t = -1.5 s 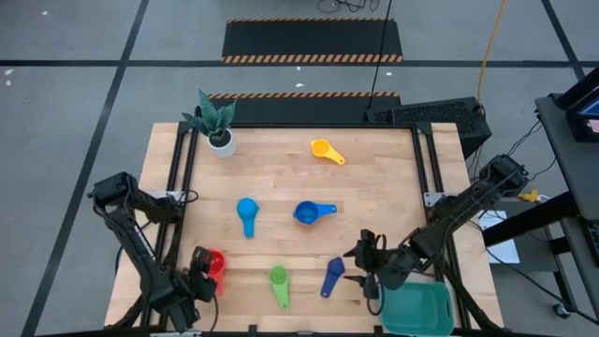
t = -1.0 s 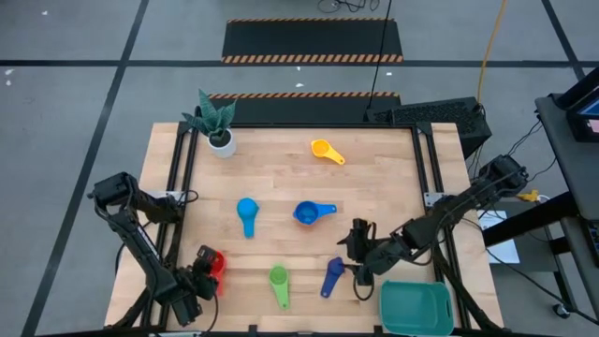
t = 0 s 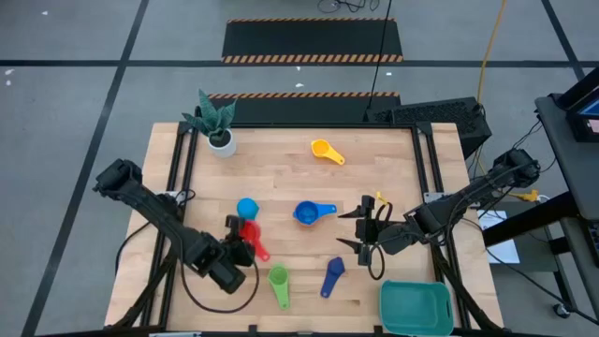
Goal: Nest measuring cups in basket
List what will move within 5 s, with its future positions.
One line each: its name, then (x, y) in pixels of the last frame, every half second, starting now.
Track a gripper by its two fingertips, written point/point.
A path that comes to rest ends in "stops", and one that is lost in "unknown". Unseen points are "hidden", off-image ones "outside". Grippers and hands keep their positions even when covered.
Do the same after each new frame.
red measuring cup: (252, 237) (263, 217) (275, 198) (289, 192) (300, 196) (305, 200) (305, 202) (305, 203) stops
robot's left gripper: (250, 242)/(250, 243) (269, 200)/(269, 201) (281, 198)/(282, 198) (290, 199)/(290, 200) (303, 208)/(303, 208) (306, 209)/(306, 210) (306, 212)/(306, 213) (307, 212)/(307, 213) (307, 212)/(307, 214) (306, 212)/(308, 221) (304, 212)/(307, 226)
robot's right gripper: (337, 236)/(339, 216) (332, 222)/(338, 203) (325, 220)/(333, 202) (318, 224)/(326, 205) (320, 221)/(328, 202) (317, 217)/(325, 199) (315, 215)/(322, 199) (316, 212)/(320, 202) stops

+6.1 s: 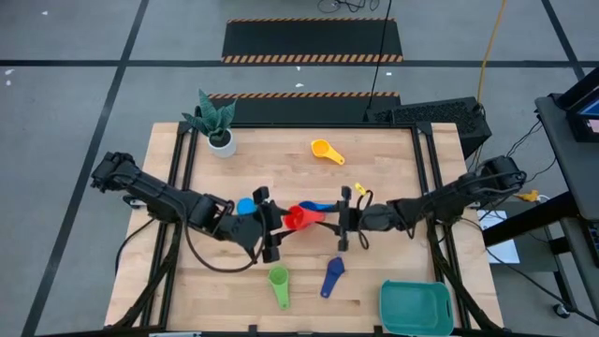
red measuring cup: (300, 217) (303, 212) (305, 213) (307, 211) stops
robot's left gripper: (293, 214)/(296, 230) (288, 227)/(291, 243) (283, 241)/(284, 258) stops
robot's right gripper: (315, 219)/(316, 211) (320, 210)/(320, 202) (321, 210)/(320, 202) (323, 205)/(322, 197) (324, 205)/(324, 197) (325, 204)/(324, 195) (325, 203)/(326, 190) (322, 209)/(322, 192) (323, 209)/(323, 191) (324, 213)/(324, 196) (324, 214)/(324, 196)

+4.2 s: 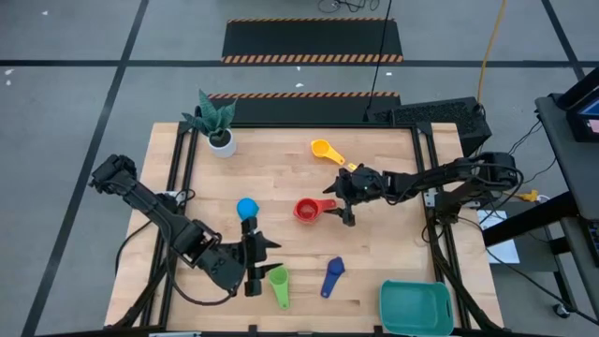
robot's left gripper: (281, 247)/(283, 264) (281, 247)/(283, 264) (284, 242)/(285, 259) (284, 242)/(285, 259) (284, 243)/(284, 259) (284, 242)/(284, 259) (283, 242)/(284, 258) (278, 237)/(279, 254) (263, 228)/(267, 243) (253, 231)/(256, 245) (246, 229)/(249, 242)
robot's right gripper: (323, 210)/(323, 192) (323, 213)/(323, 195) (326, 215)/(326, 198) (327, 214)/(326, 204) (327, 216)/(326, 206) (329, 216)/(329, 200) (345, 212)/(347, 195) (352, 219)/(352, 201) stops

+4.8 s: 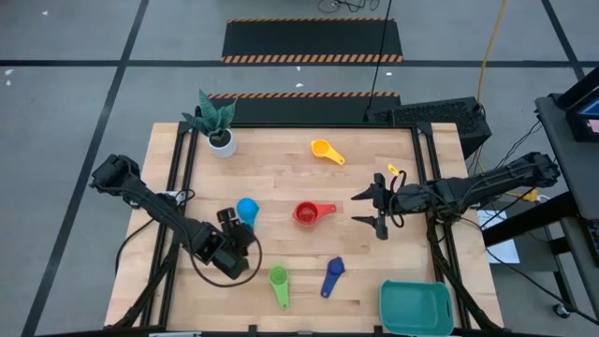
light blue measuring cup: (247, 214) (247, 214) (247, 214) (247, 213) (247, 209) (255, 207) (269, 207) (287, 208) (291, 217) (293, 223) (310, 220)
robot's left gripper: (247, 229)/(250, 242) (246, 232)/(248, 245) (244, 229)/(246, 241) (249, 226)/(250, 238) (248, 225)/(249, 233) (253, 224)/(253, 225) (271, 220)/(272, 220) (287, 221)/(287, 223) (288, 231)/(288, 232) (291, 235)/(291, 237) (288, 220)/(290, 235)
robot's right gripper: (351, 217)/(352, 200) (352, 218)/(353, 200) (353, 218)/(353, 201) (353, 218)/(353, 201) (353, 218)/(353, 201) (351, 217)/(352, 200) (333, 223)/(334, 204) (303, 235)/(305, 215) (290, 238)/(291, 221) (289, 232)/(289, 231) (303, 227)/(303, 226)

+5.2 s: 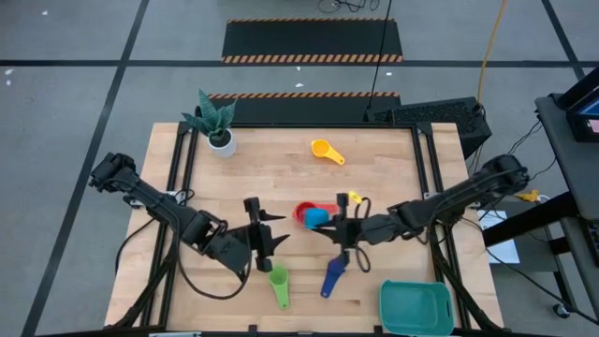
light blue measuring cup: (316, 219) (326, 218) (337, 224) (348, 242) (353, 258) (350, 256) (348, 253) (345, 249) (338, 246) (325, 245) (311, 243)
robot's left gripper: (286, 216)/(290, 233) (289, 209)/(293, 225) (310, 217)/(313, 234) (332, 232)/(334, 251) (334, 246)/(334, 267) (334, 251)/(334, 261) (334, 254)/(334, 264) (334, 262)/(334, 263) (311, 244)/(312, 245) (282, 239)/(282, 239) (284, 242)/(284, 243)
robot's right gripper: (312, 227)/(312, 227) (329, 224)/(329, 224) (339, 231)/(339, 231) (358, 252)/(358, 252) (366, 268)/(366, 267) (364, 267)/(363, 267) (363, 267)/(363, 267) (362, 268)/(362, 267) (353, 247)/(354, 231) (348, 237)/(350, 216) (338, 245)/(338, 225)

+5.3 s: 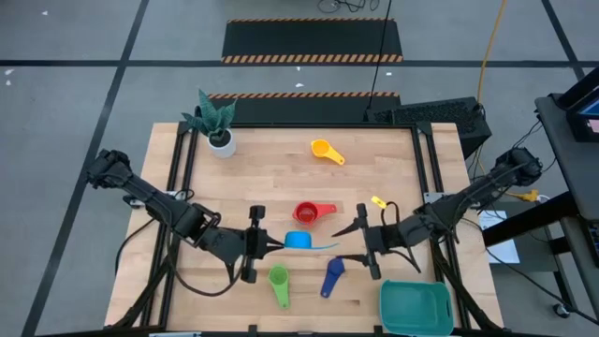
light blue measuring cup: (303, 242) (303, 243) (304, 238) (307, 226) (310, 214) stops
robot's left gripper: (284, 246)/(284, 246) (284, 247)/(284, 247) (285, 239)/(285, 244) (280, 225)/(281, 246) (281, 221)/(282, 242) (281, 223)/(283, 244) stops
robot's right gripper: (335, 254)/(332, 236) (333, 250)/(331, 243) (332, 244)/(332, 244) (336, 239)/(336, 239) (335, 225)/(335, 225) (337, 210)/(337, 210) (331, 213)/(331, 213) (329, 212)/(329, 212) (331, 212)/(331, 212) (331, 210)/(331, 207) (332, 211)/(332, 206)

